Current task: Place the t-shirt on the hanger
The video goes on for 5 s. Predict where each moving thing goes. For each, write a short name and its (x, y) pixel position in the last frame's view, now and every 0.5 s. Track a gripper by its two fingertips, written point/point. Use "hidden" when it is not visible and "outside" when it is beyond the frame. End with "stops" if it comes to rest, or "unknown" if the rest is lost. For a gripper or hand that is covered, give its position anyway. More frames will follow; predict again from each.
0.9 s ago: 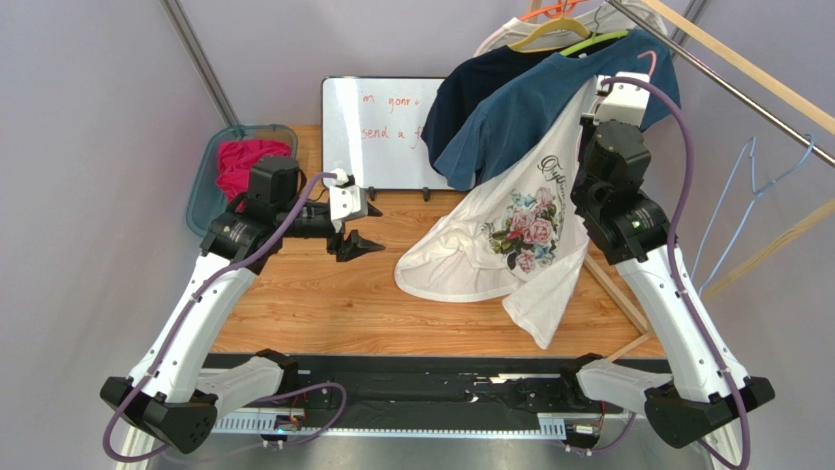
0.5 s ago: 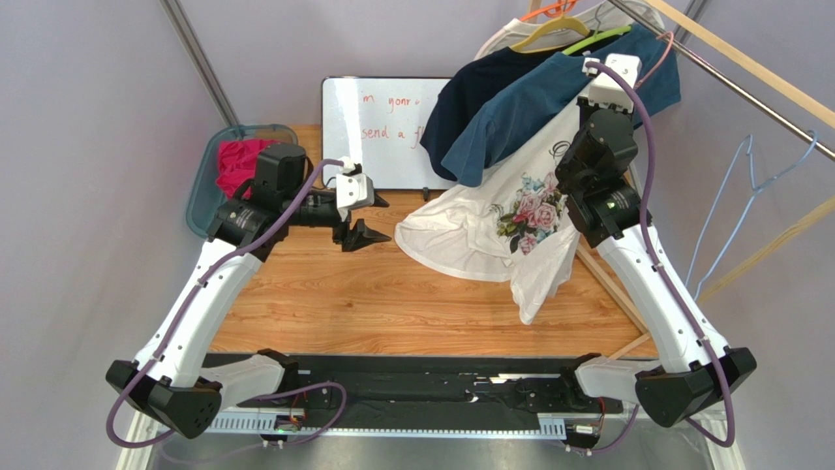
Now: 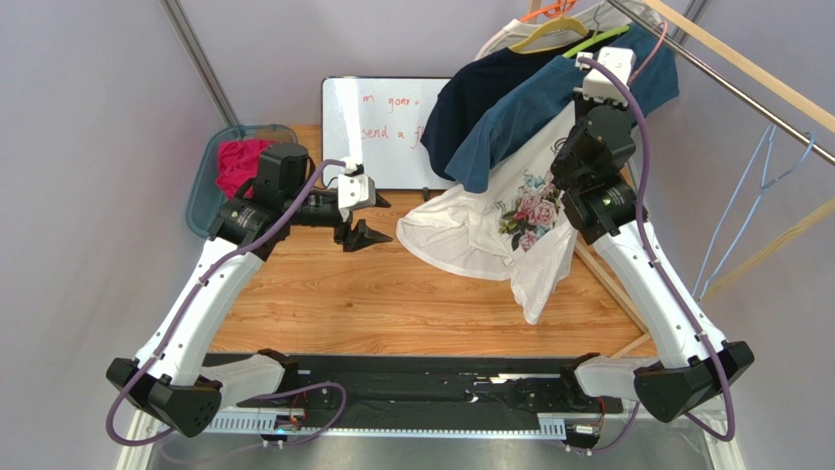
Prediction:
white floral t-shirt: (522, 211) (523, 207) (524, 206) (527, 204) (535, 204) (540, 204) (544, 201) (550, 200) (568, 196) (587, 192) (598, 207)
pink hanger: (631, 84) (634, 80) (630, 82) (627, 85) (625, 89) (625, 89) (626, 89) (626, 89) (630, 87) (635, 84) (646, 95)
blue t-shirt: (555, 103) (555, 102) (555, 103) (555, 104) (555, 104) (555, 104) (555, 104) (558, 104) (569, 102) (581, 104) (586, 110)
light blue wire hanger: (748, 200) (749, 207) (742, 201) (748, 221) (736, 203) (749, 221) (734, 216) (736, 215) (743, 217) (739, 217) (761, 228)
robot's left gripper: (391, 207)/(393, 238) (391, 207)/(393, 239) (391, 208)/(392, 240) (391, 209)/(392, 241) (390, 225)/(392, 255) (371, 228)/(378, 256) (360, 237)/(369, 264) stops
robot's right gripper: (626, 98)/(626, 98) (633, 91)/(633, 91) (630, 92)/(630, 92) (612, 94)/(628, 95) (551, 204)/(598, 176) (459, 269)/(464, 231) (427, 246)/(427, 213) (441, 219)/(441, 218) (519, 227)/(519, 227) (585, 168)/(585, 168) (606, 198)/(606, 198)

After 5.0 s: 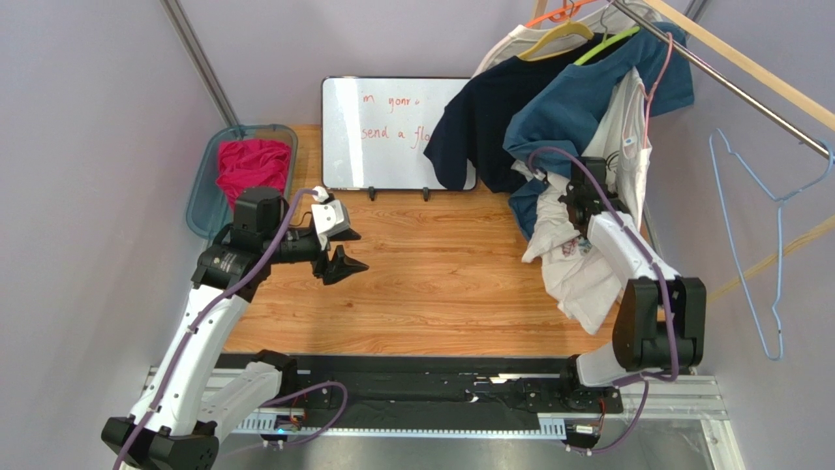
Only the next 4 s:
white floral t-shirt: (599, 209) (604, 209) (610, 211) (604, 203) (599, 199) (616, 203) (610, 203) (606, 194) (603, 198)
blue t-shirt: (586, 111) (583, 117) (581, 121) (568, 128) (555, 128) (573, 135) (565, 133) stops
light blue wire hanger: (765, 230) (758, 223) (754, 219) (747, 212) (744, 219) (749, 223) (753, 228) (748, 220) (746, 222)
robot's left gripper: (361, 238)/(368, 266) (362, 239)/(369, 267) (362, 241)/(369, 269) (363, 239)/(370, 267) (363, 235)/(370, 263) (364, 233)/(371, 261) (360, 232)/(369, 259) (354, 235)/(369, 262) (305, 223)/(334, 229)
robot's right gripper: (606, 202)/(606, 202) (600, 228)/(600, 228) (601, 221)/(601, 221) (597, 179)/(597, 179) (575, 179)/(575, 179) (646, 169)/(646, 169) (551, 198)/(586, 178) (518, 262)/(544, 229) (523, 290)/(547, 255)

